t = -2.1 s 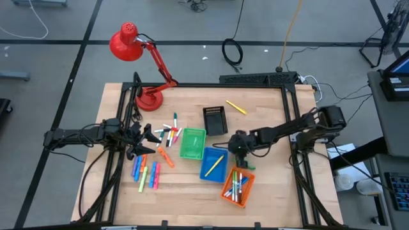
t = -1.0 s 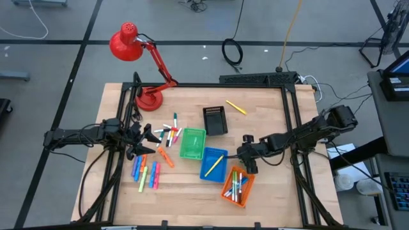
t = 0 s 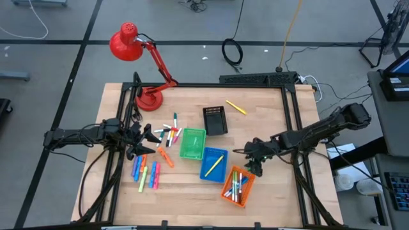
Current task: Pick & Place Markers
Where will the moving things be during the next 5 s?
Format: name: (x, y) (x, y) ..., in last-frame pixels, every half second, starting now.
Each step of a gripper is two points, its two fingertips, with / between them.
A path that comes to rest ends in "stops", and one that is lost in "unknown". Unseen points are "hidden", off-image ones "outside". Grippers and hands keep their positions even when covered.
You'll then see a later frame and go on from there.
green pen: hidden hidden (269, 171) (269, 171) (269, 170) (265, 168) (243, 156) (221, 159) (214, 163) stops
robot's right gripper: (243, 165)/(244, 158) (248, 171)/(249, 166) (266, 173)/(269, 171) (267, 170)/(270, 166) (272, 168)/(273, 167) (265, 163)/(266, 162) (243, 154)/(244, 153) (216, 161)/(216, 160) (213, 166)/(213, 162) (212, 161)/(212, 156) (238, 114)/(242, 109)

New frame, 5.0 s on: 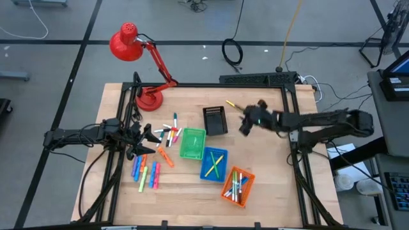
yellow pen: (236, 107) (236, 107) (233, 118) (230, 128) (226, 139) (212, 162) (213, 164) (217, 165) stops
robot's right gripper: (238, 114)/(242, 109) (238, 110)/(242, 105) (241, 115)/(242, 112) (242, 112)/(243, 112) (229, 140)/(229, 139) (214, 167)/(215, 166) (214, 167)/(216, 164) (217, 163)/(218, 157) (241, 128)/(243, 124) (250, 111)/(250, 111) (258, 112)/(258, 112)

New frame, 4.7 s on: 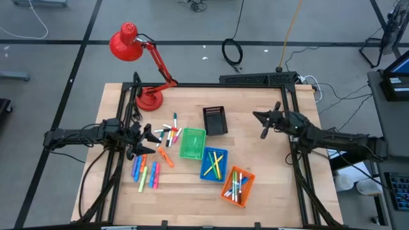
white marker with green cap: (175, 120) (175, 120) (175, 120) (175, 120) (175, 120) (175, 120) hidden hidden hidden hidden (198, 111)
robot's left gripper: (161, 143)/(155, 152) (161, 143)/(155, 152) (161, 143)/(155, 152) (161, 140)/(155, 149) (162, 125)/(161, 133) (163, 118)/(169, 121) (171, 119)/(180, 122) (169, 121)/(177, 124) (171, 122)/(174, 123) (175, 115)/(177, 116) (197, 112)/(198, 113)

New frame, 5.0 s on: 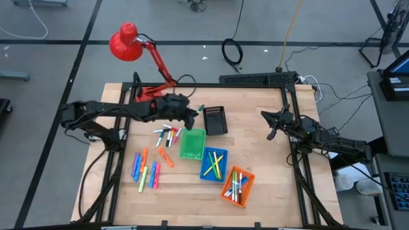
white marker with green cap: (198, 111) (213, 113) hidden (220, 123) stops
white marker with green cap: (160, 139) (160, 139) (160, 139) (160, 139) (160, 139) (160, 139) hidden hidden hidden (190, 119) (212, 115)
robot's left gripper: (197, 112)/(198, 113) (211, 113)/(212, 115) (211, 115)/(212, 116) (206, 112)/(210, 119) (165, 120)/(170, 127) (157, 137)/(163, 142) (156, 137)/(162, 141) (157, 139)/(159, 140) (167, 138)/(168, 139) (191, 119)/(191, 120) (211, 115)/(211, 117)

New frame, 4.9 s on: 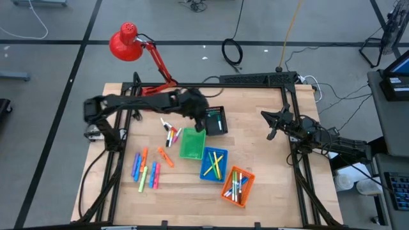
white marker with green cap: (212, 114) (213, 118) (215, 126) stops
white marker with black cap: (164, 125) (164, 125) (164, 125) (164, 125) hidden hidden hidden (173, 127) (176, 121) (186, 117) (200, 116)
robot's left gripper: (208, 115)/(209, 116) (210, 115)/(211, 118) (203, 112)/(206, 118) (165, 119)/(169, 122) (161, 123)/(165, 125) (163, 124)/(167, 125) (164, 128)/(168, 129) (164, 129)/(167, 131) (168, 126)/(169, 126) (197, 116)/(197, 117) (210, 116)/(211, 117)

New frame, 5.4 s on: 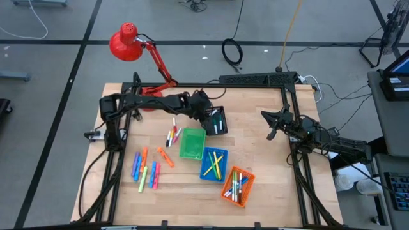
white marker with red cap: (174, 125) (174, 125) hidden hidden hidden hidden (176, 119) (192, 112) (209, 109) (213, 115) (215, 119)
robot's left gripper: (208, 116)/(210, 118) (199, 114)/(204, 121) (169, 119)/(176, 125) (169, 123)/(176, 127) (172, 125)/(178, 127) (170, 126)/(174, 128) (173, 123)/(174, 124) (199, 116)/(200, 117) (208, 111)/(209, 112) (211, 118)/(212, 119) (211, 118)/(213, 119)

